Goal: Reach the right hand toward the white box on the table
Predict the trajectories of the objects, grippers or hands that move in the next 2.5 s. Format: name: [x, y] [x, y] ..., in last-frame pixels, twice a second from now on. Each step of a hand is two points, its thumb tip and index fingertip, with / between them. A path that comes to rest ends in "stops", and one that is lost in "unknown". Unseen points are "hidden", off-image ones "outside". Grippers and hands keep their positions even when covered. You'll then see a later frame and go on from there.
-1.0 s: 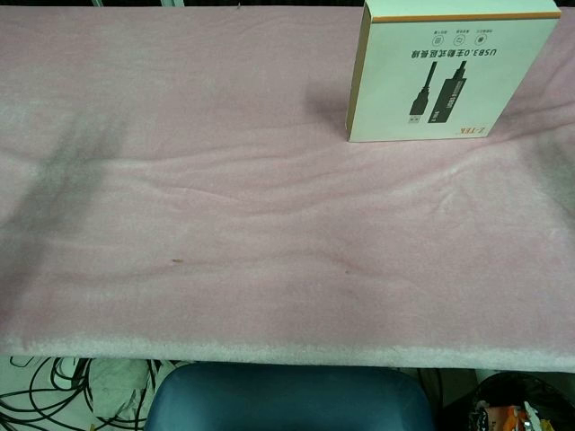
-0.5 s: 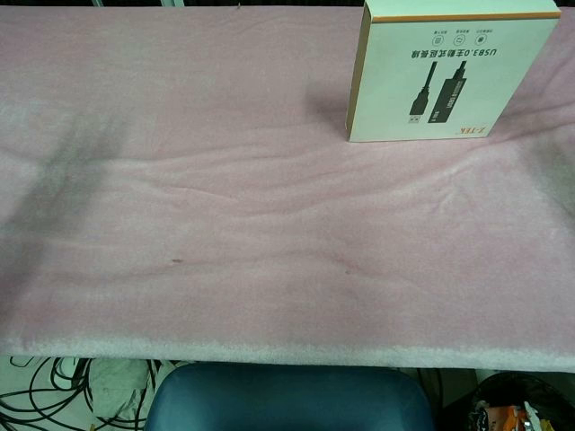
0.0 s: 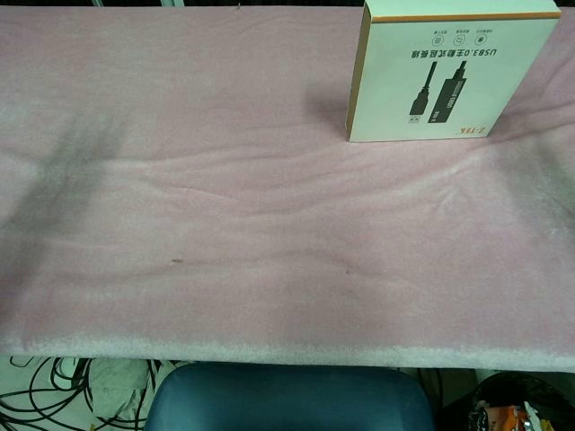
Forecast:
white USB cable box: [444, 66] [444, 66] [444, 66] [447, 75] [486, 33] [534, 7]
black robot hand: outside [563, 49]/[573, 0] [456, 59]/[445, 0] [429, 79]/[416, 22] [441, 49]/[433, 0] outside

